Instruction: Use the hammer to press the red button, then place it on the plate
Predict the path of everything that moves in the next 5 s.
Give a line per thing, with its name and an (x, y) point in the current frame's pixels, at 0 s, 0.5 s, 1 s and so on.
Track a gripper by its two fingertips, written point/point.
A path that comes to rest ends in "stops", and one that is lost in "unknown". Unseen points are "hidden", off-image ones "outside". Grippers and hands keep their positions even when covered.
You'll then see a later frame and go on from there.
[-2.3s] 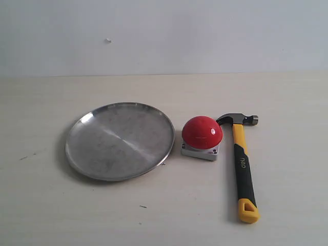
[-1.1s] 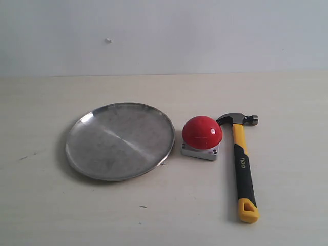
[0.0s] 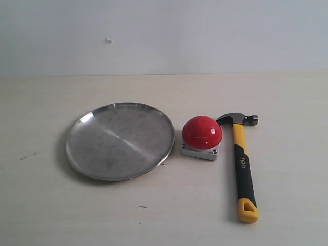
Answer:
yellow and black claw hammer: (242, 164) (242, 164) (242, 164) (242, 164) (242, 164) (242, 164) (244, 165) (242, 157) (244, 115) (249, 83) (241, 73)
robot's right gripper: outside (288, 80)/(288, 80) (251, 125)/(251, 125) (233, 124)/(240, 124) (228, 126)/(252, 127) (226, 133)/(251, 134) (228, 139)/(252, 139) (232, 135)/(244, 136) (228, 92)/(241, 93) (226, 36)/(240, 37) (244, 28)/(259, 32)

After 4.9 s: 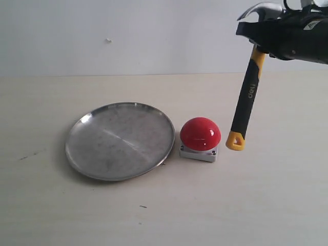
yellow and black claw hammer: (252, 75) (204, 73) (181, 77) (177, 74) (175, 73) (175, 73) (175, 73) (175, 72) (173, 71) (171, 70) (169, 68)
robot's left gripper: outside outside outside outside outside outside (126, 93)/(146, 102) (145, 98)/(175, 114) (163, 104)/(193, 119) (176, 110)/(185, 115) (175, 106)/(184, 111)
robot's right gripper: (249, 36)/(263, 40) (187, 27)/(201, 30) (176, 32)/(189, 34) (169, 27)/(182, 29) (167, 25)/(181, 27) stops

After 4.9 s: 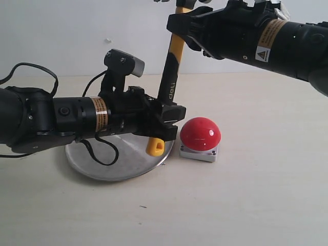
yellow and black claw hammer: (171, 69) (158, 63) (116, 67) (112, 81) (129, 111) (141, 125) (147, 116) (153, 118) (160, 122) (165, 117) (167, 138)
robot's left gripper: (175, 107)/(185, 112) (156, 91)/(166, 95) (98, 85)/(107, 85) (119, 101)/(128, 105) (130, 148)/(140, 155) (119, 150)/(129, 158) (123, 148)/(134, 158) (144, 151)/(155, 161) (148, 173)/(159, 181) (150, 147)/(161, 155) (151, 171)/(162, 179)
robot's right gripper: (167, 23)/(181, 26) (160, 21)/(185, 24) (164, 26)/(190, 25) (236, 6)/(236, 6) outside outside stops

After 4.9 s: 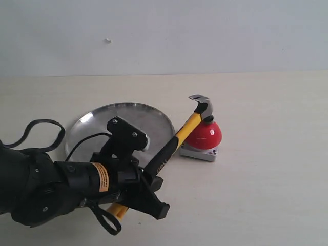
yellow and black claw hammer: (169, 152) (162, 81) (115, 77) (100, 93) (105, 111) (109, 120) (106, 119) (104, 118) (107, 129) (110, 133) (111, 140)
robot's left gripper: (153, 178)/(163, 185) (147, 115)/(160, 122) (121, 109)/(133, 110) (95, 129)/(104, 126) (123, 130)/(128, 125) (116, 141)/(120, 135) (122, 143)/(126, 139) (105, 140)/(111, 137) (109, 152)/(117, 150) (107, 156)/(115, 154) (105, 157)/(117, 155)

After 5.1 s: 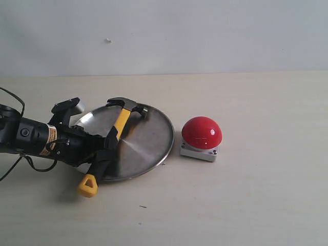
robot's left gripper: (105, 157)/(117, 155) (95, 147)/(117, 146) (90, 124)/(99, 123) (41, 107)/(41, 107) outside outside outside outside stops

